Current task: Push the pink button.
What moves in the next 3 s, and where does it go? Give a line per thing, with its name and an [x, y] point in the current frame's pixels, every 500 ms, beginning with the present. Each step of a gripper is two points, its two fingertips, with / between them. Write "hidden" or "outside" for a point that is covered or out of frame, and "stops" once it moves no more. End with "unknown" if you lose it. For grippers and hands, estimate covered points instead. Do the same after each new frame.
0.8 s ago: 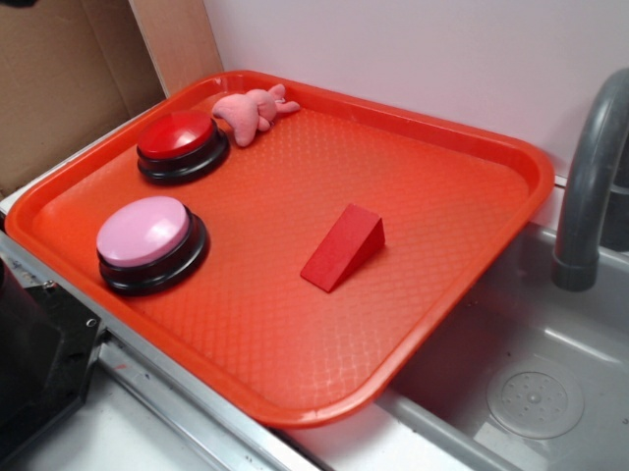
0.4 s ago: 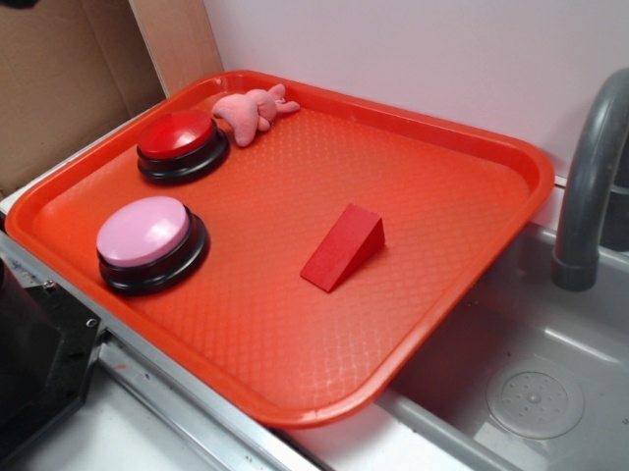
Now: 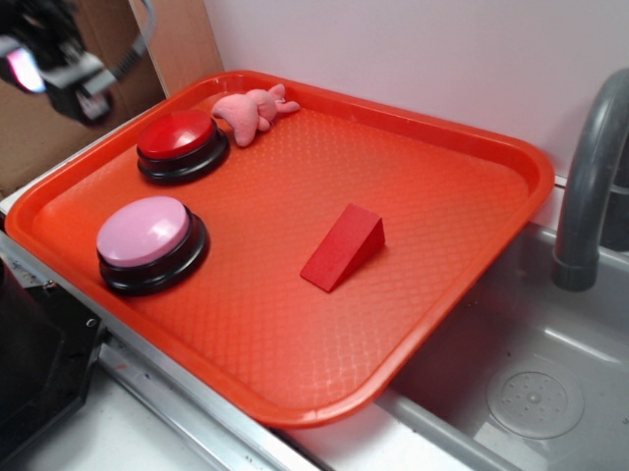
robot's right gripper: [45, 89]/[93, 113] [120, 158]/[168, 187] [152, 208]/[200, 235] [123, 190]/[173, 216] [68, 147]/[117, 170] [50, 117]/[101, 143] [44, 93]/[91, 119]

